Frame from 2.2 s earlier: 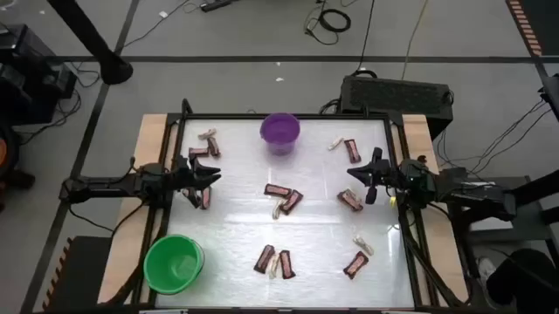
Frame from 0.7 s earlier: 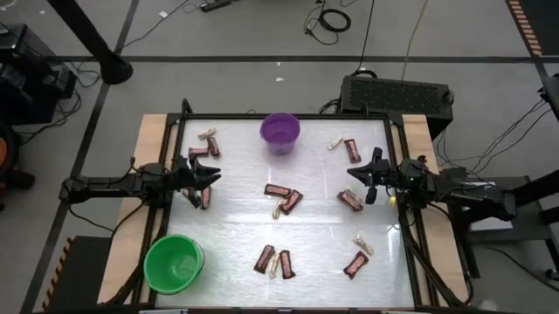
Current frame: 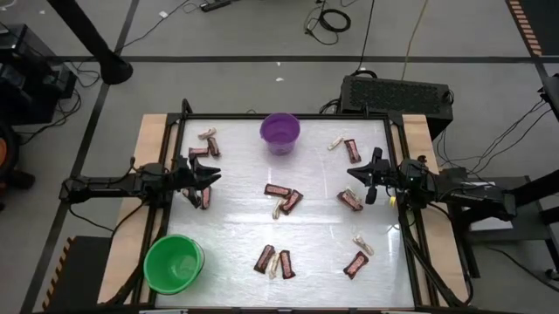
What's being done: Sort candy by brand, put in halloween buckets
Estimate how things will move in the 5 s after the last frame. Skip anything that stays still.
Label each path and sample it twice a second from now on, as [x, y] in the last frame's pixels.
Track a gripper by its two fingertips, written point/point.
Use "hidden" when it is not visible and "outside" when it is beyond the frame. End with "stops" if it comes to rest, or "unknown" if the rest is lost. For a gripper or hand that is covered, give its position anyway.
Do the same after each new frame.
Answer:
robot's left gripper: [221, 171]/[222, 176] [221, 171]/[222, 176] [221, 171]/[222, 176] [221, 171]/[222, 176] [221, 170]/[221, 175] [219, 165]/[220, 170] [220, 169]/[220, 175] [236, 166]/[237, 173] [255, 198]/[253, 206] [261, 194]/[261, 201] [254, 188]/[254, 196]
robot's right gripper: [347, 171]/[347, 171] [347, 171]/[347, 171] [347, 171]/[347, 171] [347, 171]/[347, 171] [348, 167]/[349, 166] [349, 166]/[349, 166] [350, 162]/[350, 162] [339, 155]/[339, 155] [333, 178]/[333, 172] [320, 201]/[319, 192] [305, 202]/[304, 193]

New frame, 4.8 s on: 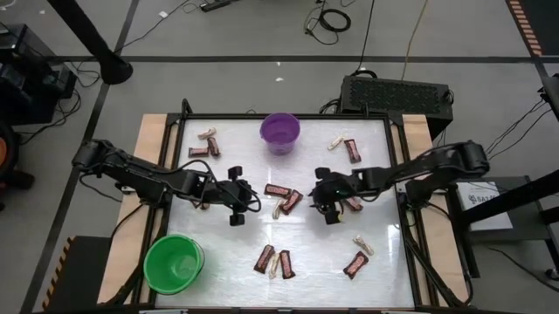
brown Snickers candy bar: [292, 201] [292, 201] [292, 201] [292, 198] [286, 156] [282, 131] [283, 132] [282, 140] stops
robot's left gripper: [257, 193]/[257, 200] [253, 180]/[255, 195] [252, 186]/[254, 203] [254, 186]/[257, 203] [252, 179]/[255, 196] [232, 161]/[237, 178] [227, 162]/[232, 178] [230, 161]/[235, 177] [234, 164]/[238, 181] [238, 166]/[241, 183] [243, 169]/[246, 186]
robot's right gripper: [309, 205]/[308, 196] [302, 201]/[301, 192] [299, 199]/[299, 193] [300, 192]/[300, 192] [288, 148]/[288, 148] [288, 122]/[288, 122] [290, 126]/[292, 122] [286, 127]/[290, 118] [291, 205]/[289, 195] [284, 242]/[279, 233] [276, 253]/[270, 245]

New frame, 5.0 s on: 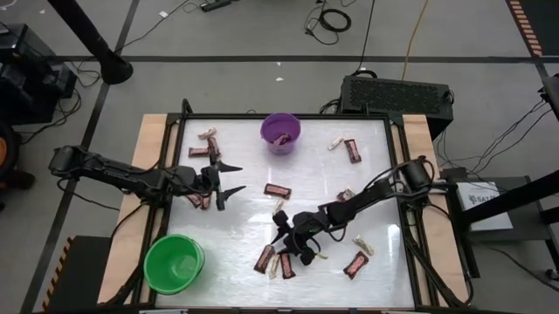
brown Snickers candy bar: [265, 259] [265, 259] [265, 260] [265, 256] [263, 251] [260, 249] [260, 249] [261, 248] [262, 248] [266, 206] [273, 162]
robot's left gripper: [243, 169]/[246, 186] [243, 169]/[246, 186] [243, 169]/[246, 186] [243, 169]/[246, 186] [243, 169]/[246, 186] [243, 169]/[246, 186] [243, 169]/[246, 186] [244, 181]/[244, 198] stops
robot's right gripper: [276, 253]/[270, 245] [274, 255]/[268, 247] [271, 251]/[269, 248] [268, 247]/[268, 247] [270, 239]/[270, 239] [268, 240]/[264, 228] [267, 243]/[262, 230] [269, 241]/[266, 233] [268, 236]/[268, 236] [272, 206]/[272, 206] [278, 142]/[278, 142]

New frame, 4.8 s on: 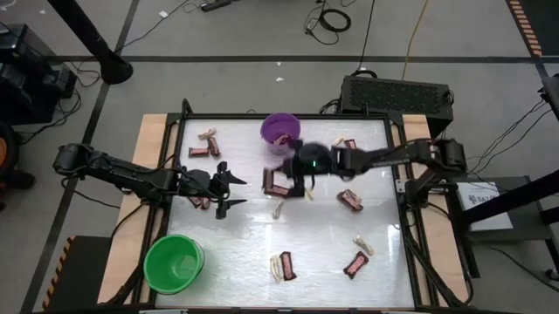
brown Snickers candy bar: [268, 181] [280, 135] [285, 131] [288, 137] stops
robot's right gripper: [274, 168]/[274, 168] [288, 122]/[288, 122] [289, 119]/[289, 119] [288, 122]/[291, 116] [308, 196]/[307, 188] [338, 256]/[336, 247] [349, 282]/[345, 272] [342, 279]/[340, 269] [344, 276]/[344, 266] [346, 274]/[346, 266] [342, 270]/[342, 270]

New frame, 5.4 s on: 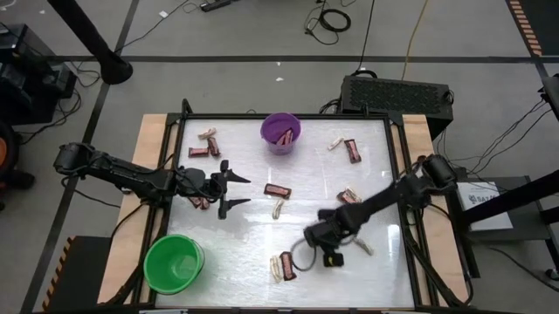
brown Snickers candy bar: [353, 151] [353, 151] [353, 151] [353, 151] [353, 151] [353, 151] [353, 151] hidden hidden hidden [307, 125]
robot's right gripper: [322, 245]/[322, 245] [278, 182]/[278, 182] [278, 123]/[278, 123] [275, 124]/[276, 122] [315, 124]/[320, 117] [346, 143]/[352, 138] [355, 162]/[361, 157] [352, 164]/[358, 159] [354, 163]/[354, 163] [349, 151]/[349, 151] [306, 137]/[306, 137]

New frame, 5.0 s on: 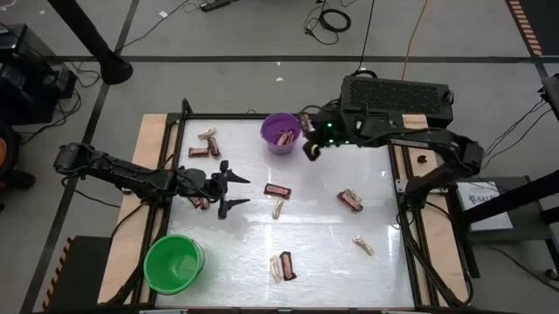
brown Snickers candy bar: [307, 125] [288, 123] [286, 129] [286, 136] stops
robot's left gripper: [251, 182]/[250, 199] [240, 160]/[248, 174] [237, 158]/[245, 172] [237, 158]/[245, 172] [238, 159]/[245, 173] [224, 155]/[233, 168] [211, 149]/[223, 157] [211, 149]/[223, 156] [212, 150]/[219, 155] [216, 153]/[216, 154] [236, 154]/[237, 154]
robot's right gripper: [306, 137]/[306, 137] [285, 134]/[285, 134] [285, 136]/[285, 136] [286, 138]/[289, 134] [303, 159]/[305, 153] [303, 194]/[303, 188] [290, 214]/[288, 208] stops

